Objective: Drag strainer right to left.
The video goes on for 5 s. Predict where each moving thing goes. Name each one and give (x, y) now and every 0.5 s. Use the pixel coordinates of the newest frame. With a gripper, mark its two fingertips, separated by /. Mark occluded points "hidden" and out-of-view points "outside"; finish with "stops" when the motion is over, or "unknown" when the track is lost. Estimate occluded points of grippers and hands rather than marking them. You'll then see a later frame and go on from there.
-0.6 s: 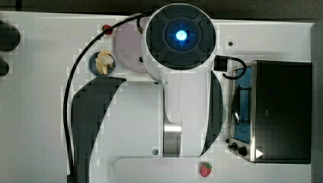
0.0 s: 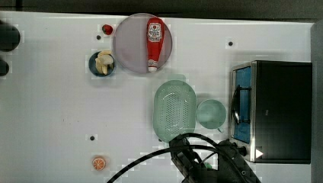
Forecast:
green oval strainer: (175, 111) (175, 111) (175, 111) (175, 111) (171, 110) (164, 109) (151, 109) (138, 111) (122, 112) (109, 111) (95, 109)
gripper: (208, 176)/(183, 142) (187, 128)/(171, 102) (172, 131)/(165, 109) (167, 117)/(164, 96) (161, 125)/(160, 105) (147, 119)/(146, 98) (134, 118)/(133, 97) (122, 120)/(122, 100) (107, 123)/(105, 103) (96, 119)/(96, 98) (80, 116)/(81, 96)

